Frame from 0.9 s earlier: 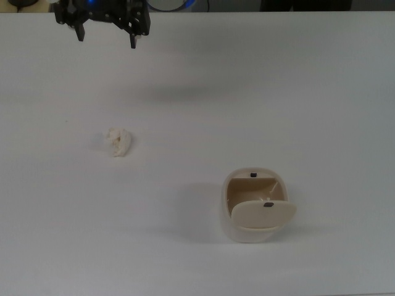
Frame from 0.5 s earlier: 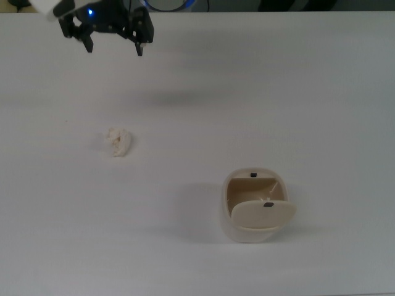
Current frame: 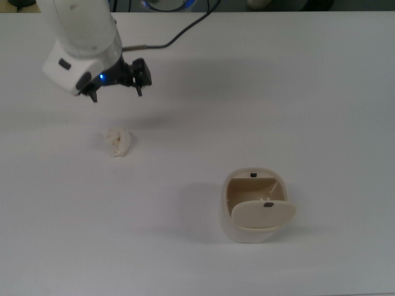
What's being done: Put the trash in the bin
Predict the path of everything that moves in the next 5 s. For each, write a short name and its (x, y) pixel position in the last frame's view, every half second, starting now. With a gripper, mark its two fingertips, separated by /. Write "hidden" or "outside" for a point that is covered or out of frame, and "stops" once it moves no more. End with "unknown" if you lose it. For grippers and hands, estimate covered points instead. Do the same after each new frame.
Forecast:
crumpled white tissue: (119, 142) (118, 143) (117, 143) (155, 141) (232, 173) (249, 195) (252, 200) stops
gripper: (98, 98)/(139, 93) (102, 141)/(132, 137) (109, 140)/(119, 139) (161, 128)/(166, 127) (245, 181)/(250, 180) (239, 191)/(265, 188) (195, 143)/(240, 139) (128, 47)/(174, 51) (103, 36)/(149, 43) stops

